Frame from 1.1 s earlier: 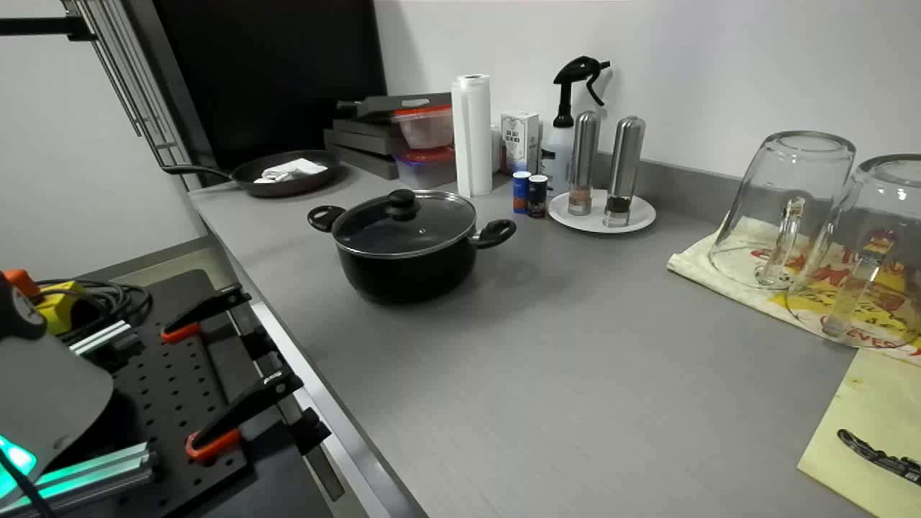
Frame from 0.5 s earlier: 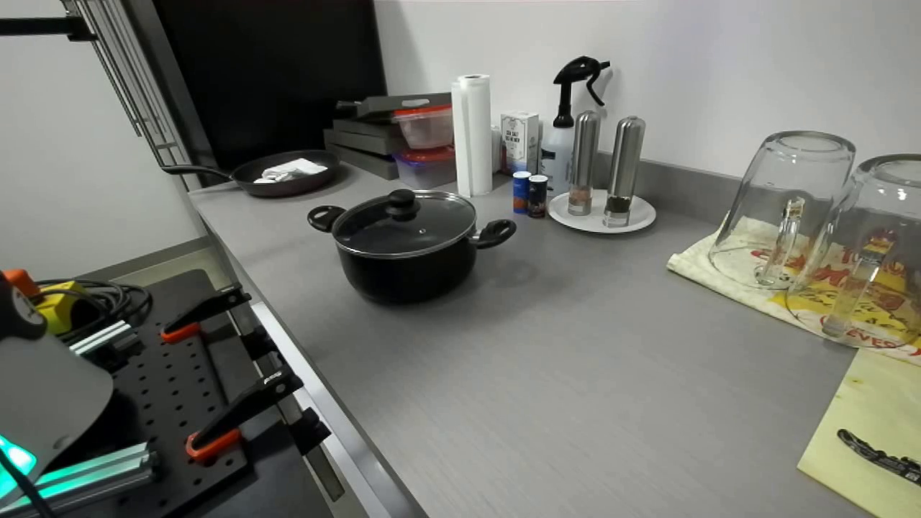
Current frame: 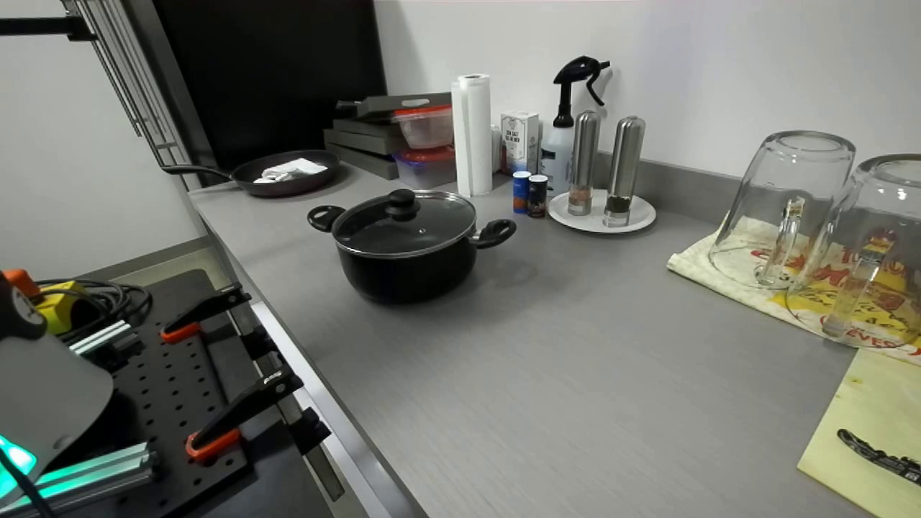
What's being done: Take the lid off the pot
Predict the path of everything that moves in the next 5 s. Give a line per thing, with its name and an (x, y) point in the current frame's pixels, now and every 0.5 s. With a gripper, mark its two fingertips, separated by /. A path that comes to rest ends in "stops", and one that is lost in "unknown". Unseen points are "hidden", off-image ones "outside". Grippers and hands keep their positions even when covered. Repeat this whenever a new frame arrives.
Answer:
glass pot lid with black knob: (403, 222) (403, 222) (403, 222) (403, 222) (403, 222) (404, 222) (405, 223) (406, 223) (407, 218) (417, 184) (442, 175)
gripper: outside (418, 27)/(385, 31) (423, 100)/(394, 96) (425, 142)/(398, 136) (417, 171)/(392, 162) (414, 190)/(388, 180) (418, 204)/(393, 193) (415, 207)/(401, 200) (416, 204)/(402, 198) (422, 158)/(408, 153) (449, 153)/(435, 147)

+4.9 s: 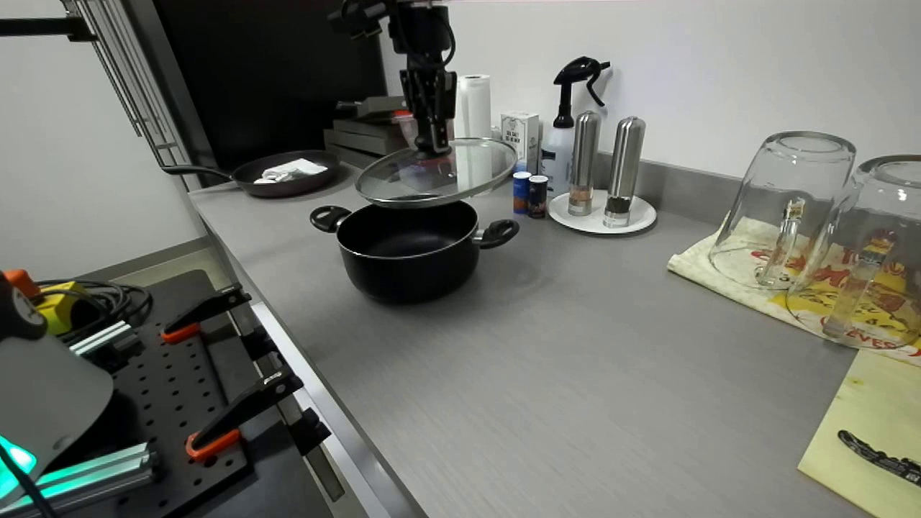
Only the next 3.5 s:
glass pot lid with black knob: (436, 171) (475, 201) (497, 242) (504, 296) (517, 335) (526, 357) stops
gripper: (444, 150)/(430, 145) (483, 176)/(472, 166) (503, 223)/(498, 207) (507, 283)/(508, 261) (516, 321)/(518, 298) (525, 342)/(526, 319) (532, 340)/(533, 312) (538, 336)/(538, 294)

